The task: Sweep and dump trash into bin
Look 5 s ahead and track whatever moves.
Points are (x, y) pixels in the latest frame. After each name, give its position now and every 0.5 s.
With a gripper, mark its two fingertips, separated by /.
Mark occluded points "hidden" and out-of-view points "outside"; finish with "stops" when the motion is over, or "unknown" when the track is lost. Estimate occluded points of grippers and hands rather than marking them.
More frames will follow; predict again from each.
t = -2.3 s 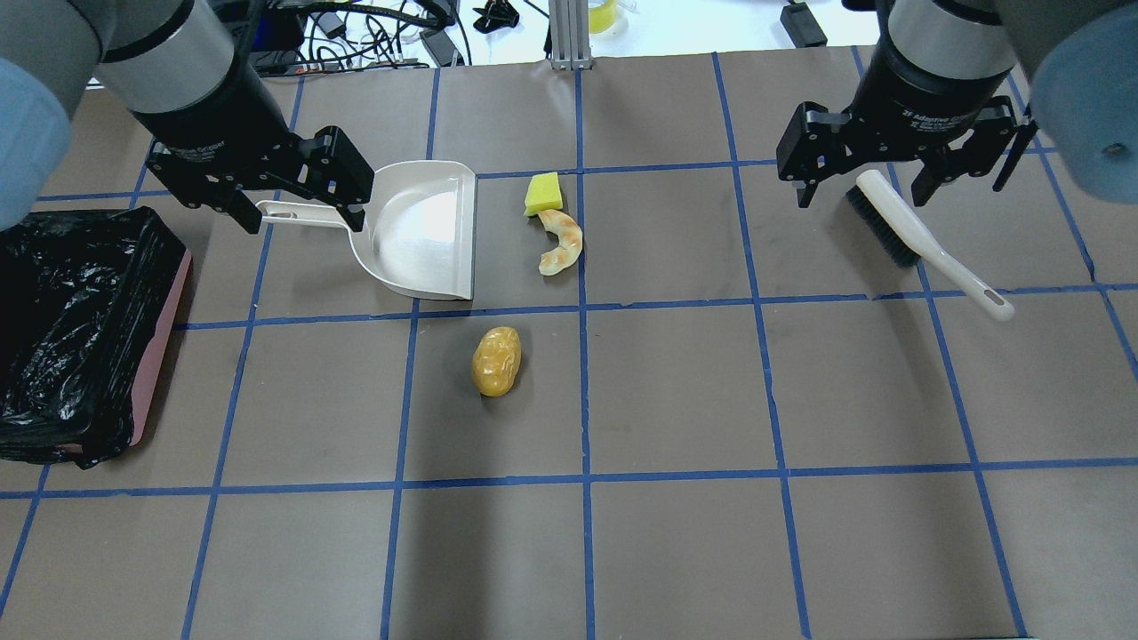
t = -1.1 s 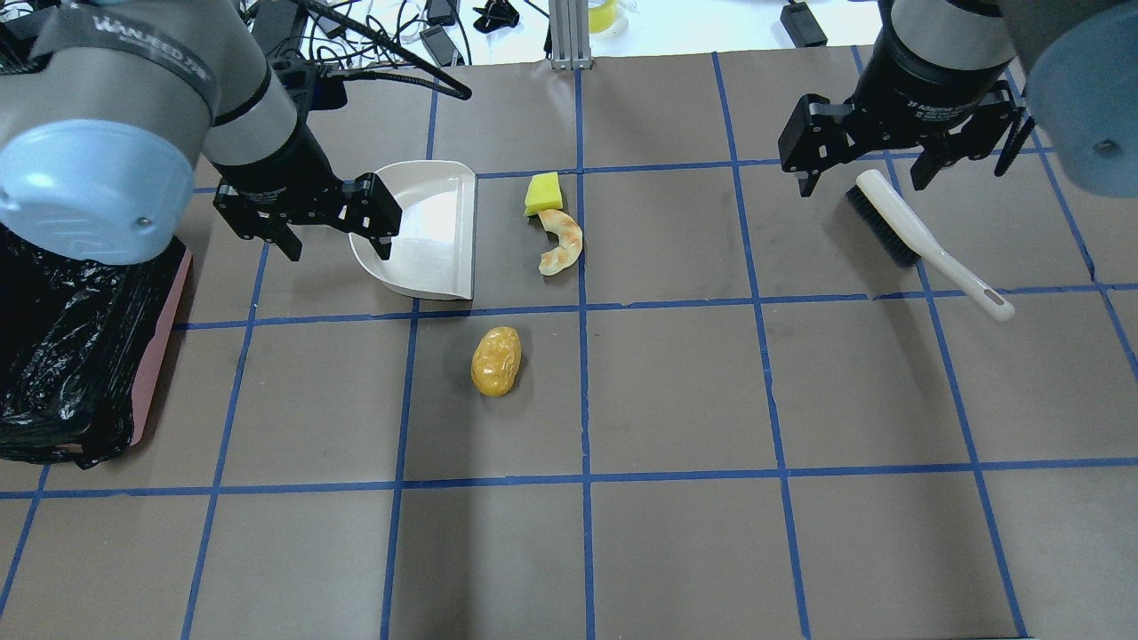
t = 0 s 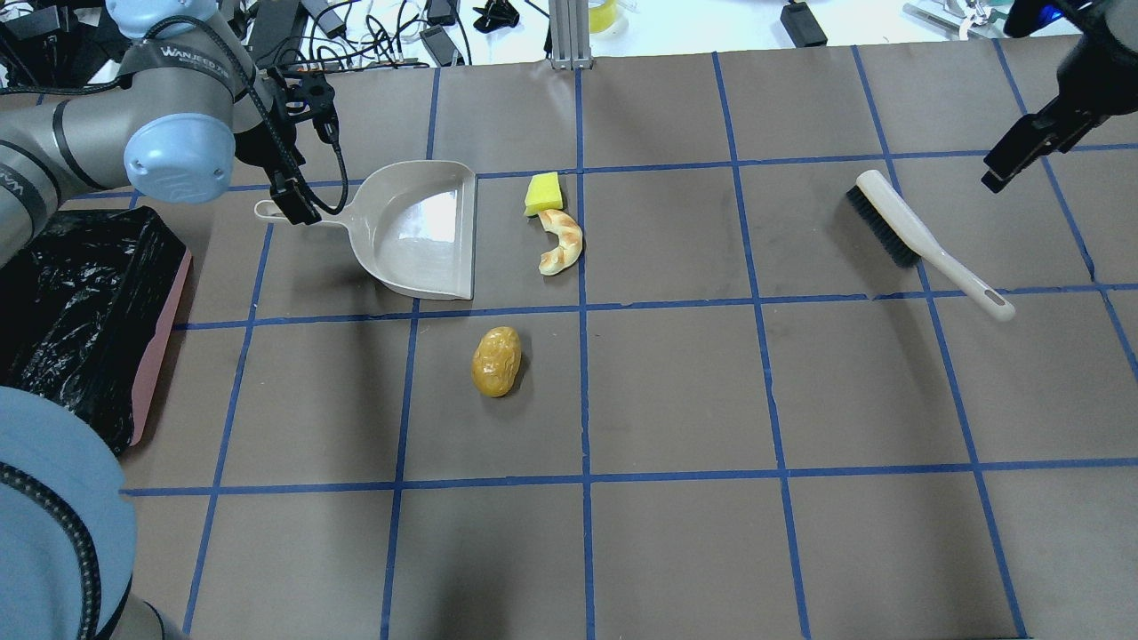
white brush with black bristles: (919, 236) (919, 236) (919, 236) (919, 236) (919, 236) (919, 237) (915, 236) (883, 218) (808, 203) (711, 212) (642, 225)
robot's left gripper: (299, 170)/(315, 222) (310, 169)/(320, 220) (324, 181)/(331, 230) (324, 185)/(326, 231) (314, 201)/(308, 245) (314, 217)/(312, 235) stops
robot's right gripper: (989, 186)/(1053, 150) (959, 224)/(1010, 192) (935, 275)/(983, 245) (933, 292)/(980, 261) (940, 304)/(980, 276) (946, 307)/(973, 289) (955, 302)/(968, 293) (941, 278)/(957, 271) (818, 265)/(836, 262) (709, 274)/(728, 273) (634, 294)/(653, 295)

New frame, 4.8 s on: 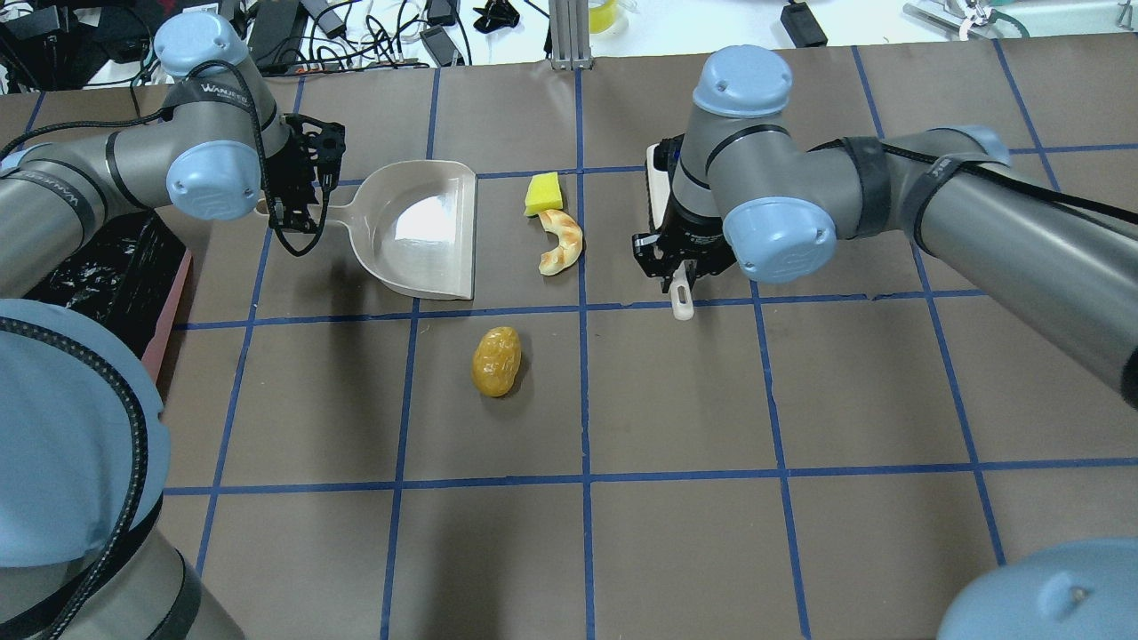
white brush with black bristles: (667, 224) (610, 227) (571, 226) (504, 233) (455, 237) (460, 227) (466, 217) (477, 221) (510, 266) (513, 278) (506, 288)
yellow-green sponge: (542, 194) (542, 194) (540, 195) hidden hidden hidden hidden (392, 216) stops
curved croissant: (562, 242) (562, 242) (541, 249) hidden hidden hidden hidden (500, 263) hidden hidden hidden
robot's right gripper: (665, 288)/(684, 288) (604, 291)/(623, 291) (568, 288)/(586, 288) (505, 296)/(524, 297) (416, 303)/(435, 306) (366, 295)/(386, 300) (413, 278)/(434, 281) (487, 302)/(507, 304) (504, 339)/(523, 343) (495, 342)/(514, 347) (472, 356)/(491, 362)

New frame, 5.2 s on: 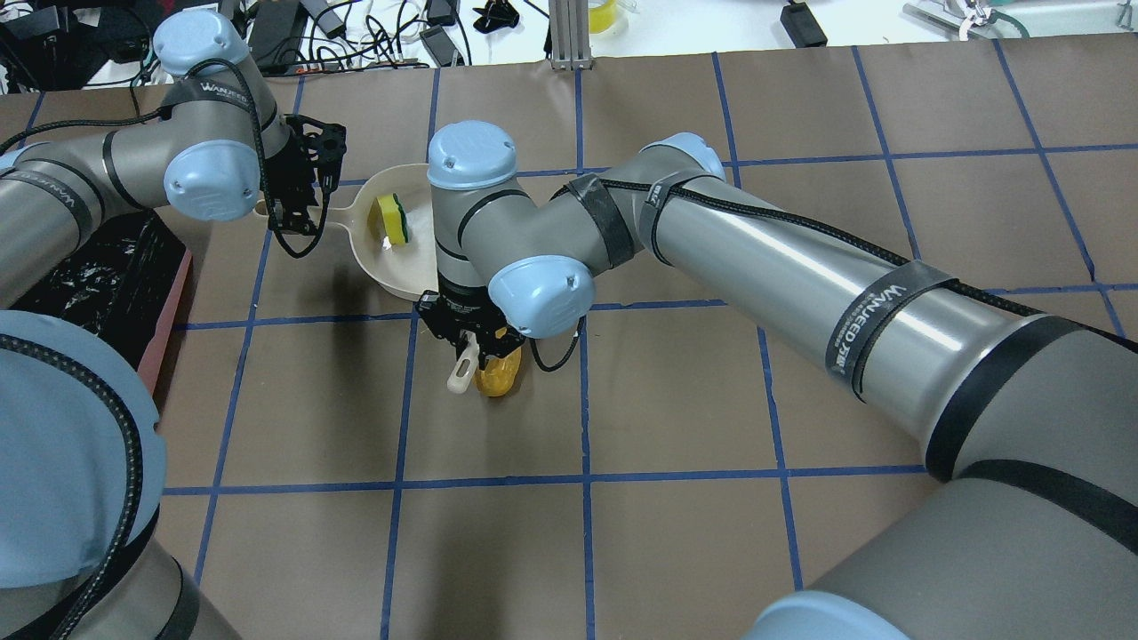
white dustpan: (400, 229) (400, 229) (400, 229) (400, 229) (392, 270) (383, 315) (381, 372) (386, 370) (390, 365) stops
white brush with black bristles: (503, 293) (482, 290) (435, 259) (414, 247) (449, 267) (490, 290) (513, 363) (524, 384) (523, 381) (508, 359) (464, 352)
yellow-green sponge: (393, 219) (393, 219) (393, 219) hidden hidden (382, 297) (381, 345) (383, 349) (388, 345) (392, 342) hidden
curved croissant: hidden hidden hidden hidden hidden (414, 336) (413, 381) (418, 381) (422, 374) (424, 373) (406, 380)
robot's left gripper: (314, 217)/(311, 235) (313, 216)/(310, 235) (312, 217)/(309, 236) (311, 216)/(308, 234) (305, 225)/(301, 244) (296, 290)/(291, 311) (289, 350)/(284, 373) (293, 355)/(289, 377) (298, 350)/(295, 372) stops
robot's right gripper: (463, 360)/(481, 366) (427, 359)/(445, 367) (376, 322)/(393, 333) (346, 309)/(364, 321) (397, 324)/(416, 334) (448, 366)/(468, 376) (488, 438)/(509, 444) (504, 461)/(525, 464) (510, 454)/(530, 456) (501, 432)/(520, 434) (451, 419)/(470, 422)

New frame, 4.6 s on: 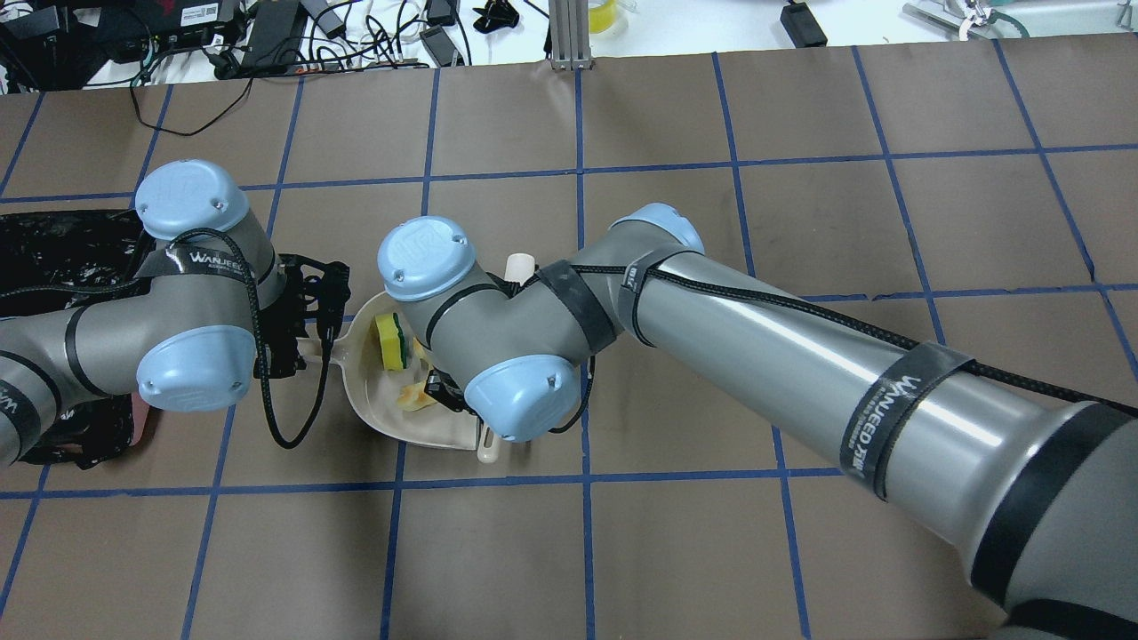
white dustpan: (393, 363) (393, 363) (393, 361) (394, 359) (397, 356) (406, 346) (417, 333) (375, 281) (248, 233) (87, 285) hidden
white brush with black bristles: (503, 352) (448, 352) (437, 348) (435, 345) (443, 348) (499, 305) (569, 250) (682, 192) (801, 157) (850, 170) (877, 192)
yellow-green sponge: (393, 341) hidden hidden hidden hidden hidden (398, 315) (348, 275) (219, 235) hidden hidden
curved croissant: (425, 373) (398, 383) (395, 382) (395, 380) hidden hidden (425, 348) (378, 307) (253, 265) hidden hidden
golden potato: hidden hidden hidden hidden hidden hidden (471, 295) (407, 246) (262, 190) (95, 238) hidden
robot's left gripper: (303, 347)/(300, 369) (304, 345)/(300, 367) (304, 344)/(301, 366) (304, 343)/(301, 364) (310, 342)/(307, 363) (313, 342)/(310, 364) (322, 338)/(319, 360) (306, 305)/(308, 327) (151, 253)/(151, 275) outside outside
robot's right gripper: (490, 423)/(510, 425) (433, 421)/(452, 424) (406, 422)/(425, 426) (418, 414)/(437, 418) (421, 420)/(440, 424) (442, 412)/(463, 416) (544, 341)/(566, 342) (669, 266)/(692, 265) (803, 226)/(825, 226) (846, 233)/(867, 235) (875, 256)/(895, 257)

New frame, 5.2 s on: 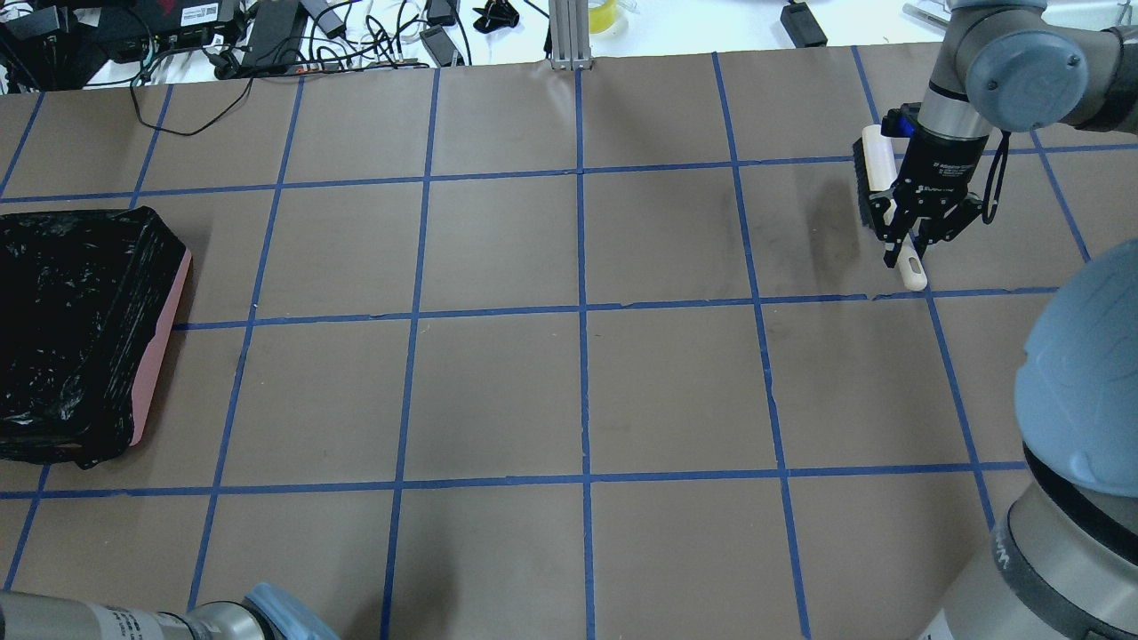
white dustpan: hidden hidden hidden (67, 188) (205, 126) (338, 184) (390, 212) (400, 224) stops
white brush with black bristles: (887, 203) (902, 213) (905, 222) stops
curved croissant: hidden (21, 358) (82, 320) (82, 320) (82, 320) (82, 320) hidden hidden (82, 320) stops
golden potato: hidden (18, 291) (95, 278) stops
robot's left gripper: outside outside outside outside (111, 113)/(112, 138) (266, 192)/(264, 211) (311, 213)/(307, 230) (311, 209)/(306, 239) (308, 166)/(313, 218) (245, 202)/(275, 255) (184, 221)/(265, 239)
robot's right gripper: (888, 266)/(908, 266) (903, 276)/(923, 276) (909, 287)/(929, 286) (908, 288)/(929, 288) (896, 290)/(933, 289) (894, 281)/(940, 278) (887, 275)/(949, 273) (885, 274)/(952, 271) (871, 268)/(934, 273) (873, 268)/(933, 273) (883, 266)/(954, 269)

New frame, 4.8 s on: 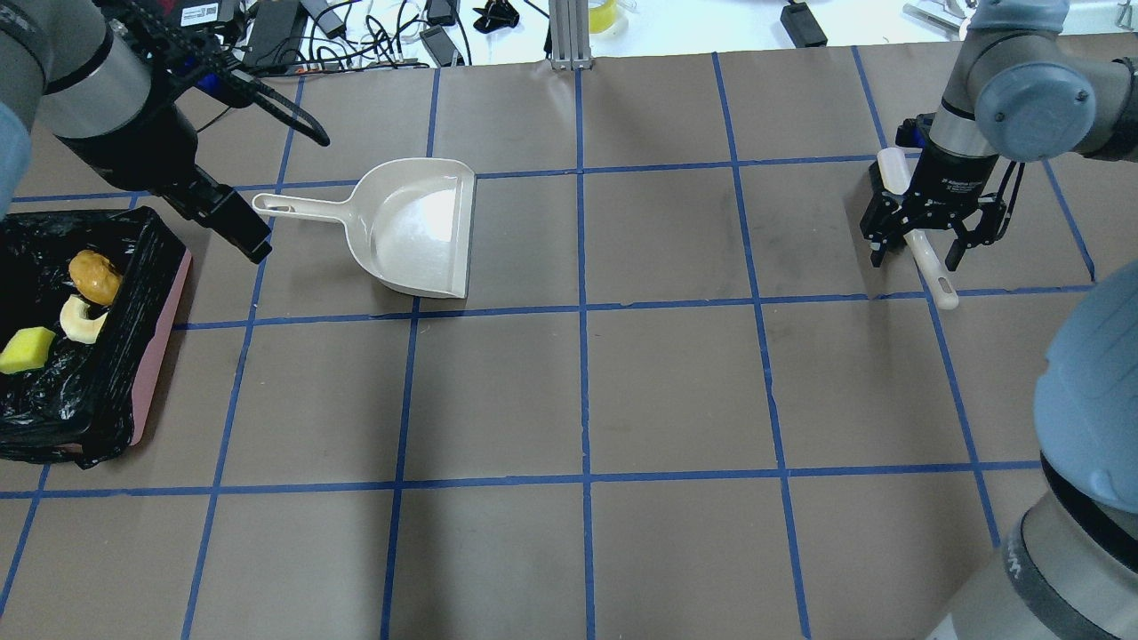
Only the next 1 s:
robot's left gripper: (203, 218)/(264, 257) (198, 228)/(288, 220) (278, 233)/(368, 219)
robot's right gripper: (876, 265)/(945, 269) (899, 263)/(972, 263) (882, 205)/(959, 202)

